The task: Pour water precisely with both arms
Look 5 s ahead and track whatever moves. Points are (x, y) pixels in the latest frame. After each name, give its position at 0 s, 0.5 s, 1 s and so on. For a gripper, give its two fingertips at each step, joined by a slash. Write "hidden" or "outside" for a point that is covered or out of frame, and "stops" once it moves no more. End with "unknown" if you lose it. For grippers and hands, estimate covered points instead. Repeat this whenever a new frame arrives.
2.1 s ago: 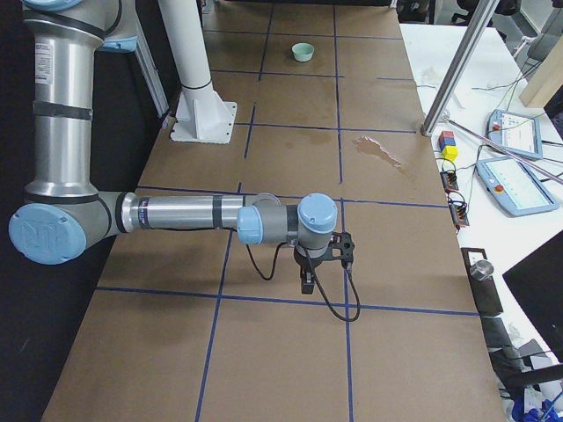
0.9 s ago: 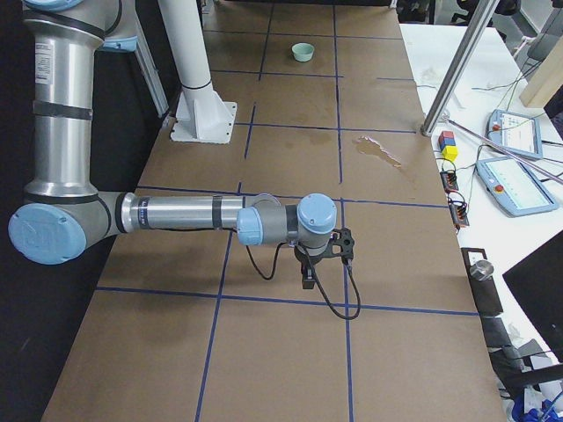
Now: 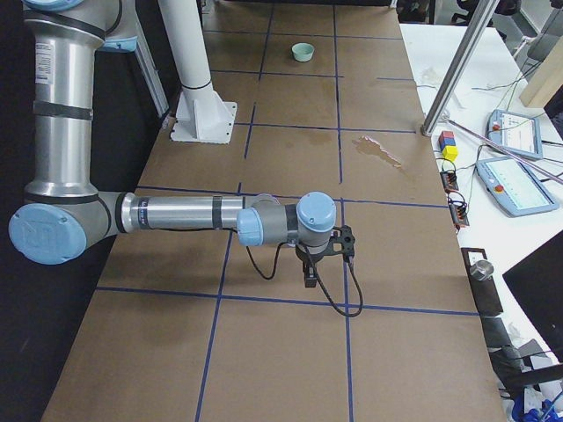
pale green bowl: (303, 52) (303, 52) (303, 52) (303, 52) (303, 52) (303, 55) (303, 78) (303, 101) (301, 118) (299, 122) (299, 122)
robot's left gripper: outside/(322, 1) (323, 2)/(320, 9) (315, 22)/(316, 28) (308, 37)/(308, 44) (306, 43)/(306, 49) (307, 48)/(307, 48) (314, 55)/(314, 56) (308, 91)/(308, 91) (304, 113)/(304, 113) stops

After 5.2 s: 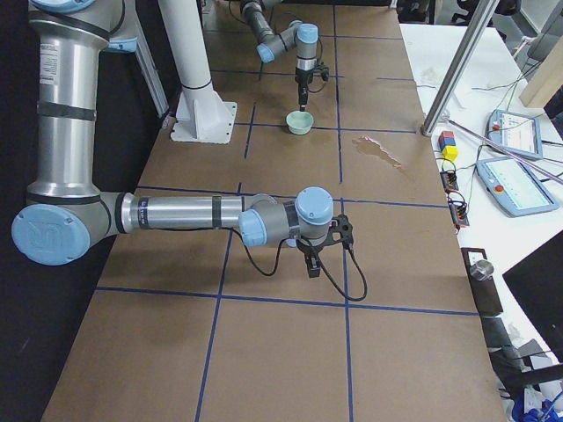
robot's left gripper: (304, 106)/(305, 112) (305, 88)/(307, 95) (308, 82)/(310, 89) (310, 79)/(312, 86) stops
robot's right gripper: (306, 243)/(311, 271) (303, 231)/(308, 258) (291, 221)/(299, 247) (281, 220)/(291, 245) (277, 224)/(286, 249) (275, 224)/(284, 247) (272, 224)/(281, 246) (276, 222)/(282, 243) (283, 218)/(286, 241) stops

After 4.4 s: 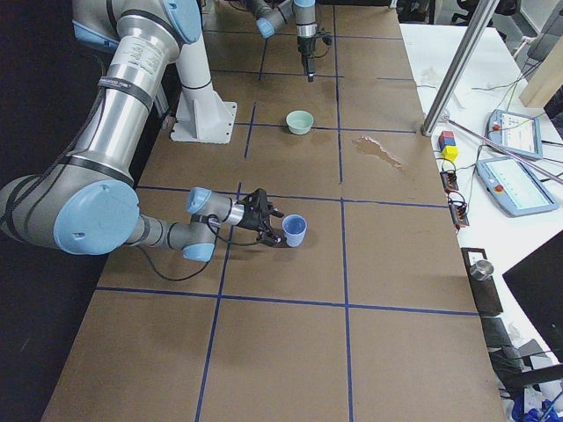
robot's right gripper: (284, 218)/(287, 240) (285, 220)/(288, 241) (287, 217)/(289, 238) (288, 220)/(290, 241) (289, 222)/(291, 243) (289, 225)/(291, 246) (289, 224)/(291, 244) (291, 224)/(293, 245) (294, 225)/(296, 246) (297, 223)/(299, 244) (300, 221)/(301, 242)

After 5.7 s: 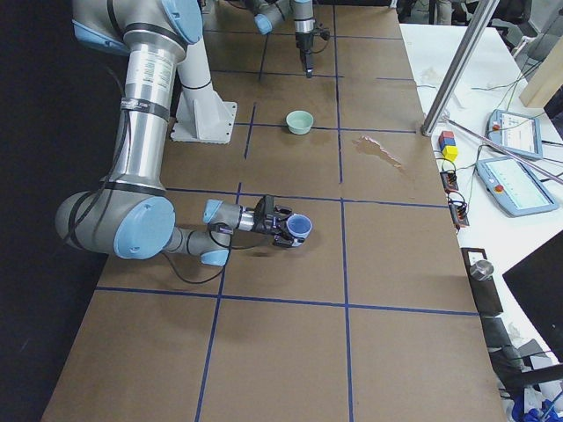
blue cup: (297, 229) (300, 207) (304, 181) (309, 150) (307, 138) (304, 126) (303, 119) stops
robot's right gripper: (304, 221)/(305, 240) (307, 208)/(309, 225) (309, 171)/(314, 186) (315, 140)/(320, 152) (307, 122)/(312, 131) (304, 114)/(309, 117) (306, 118)/(312, 114) stops

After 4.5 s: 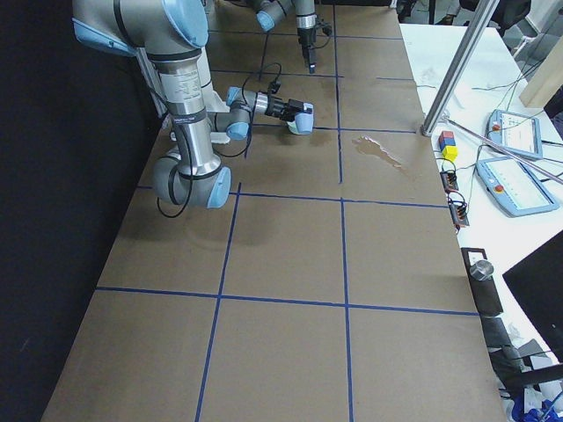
blue cup: (304, 118) (303, 117) (302, 115) (300, 131) (299, 157) (302, 179) (306, 201) (309, 223) (309, 228) (309, 233) (307, 239)
robot's right gripper: (306, 120)/(312, 113) (305, 117)/(311, 112) (305, 110)/(311, 113) (305, 122)/(309, 133) (304, 151)/(307, 166) (306, 180)/(308, 197) (312, 203)/(313, 221) (317, 215)/(317, 233) (318, 223)/(318, 241) (317, 225)/(317, 245) (314, 232)/(314, 255)

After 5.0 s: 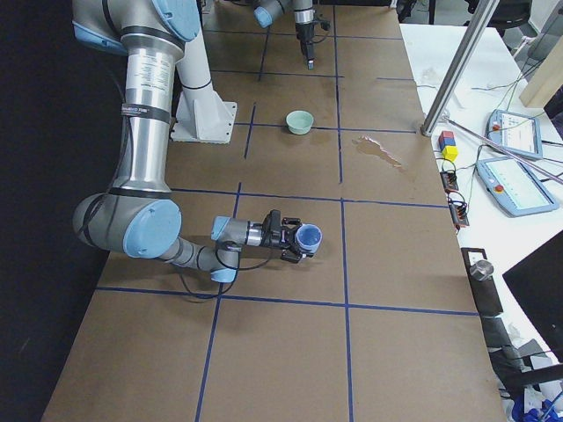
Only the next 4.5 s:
robot's left gripper: (311, 66)/(315, 71) (311, 66)/(315, 71) (311, 66)/(315, 71) (311, 66)/(315, 71) (312, 65)/(316, 70) (313, 64)/(318, 69) (311, 68)/(315, 74) (302, 81)/(305, 88) (298, 96)/(300, 104) (299, 105)/(302, 114)
robot's right gripper: (314, 231)/(314, 254) (314, 222)/(316, 244) (313, 217)/(316, 239) (313, 217)/(316, 240) (320, 217)/(324, 241) (336, 224)/(343, 249) (354, 229)/(363, 254) (368, 235)/(380, 262) (359, 245)/(370, 274) (327, 255)/(340, 284)

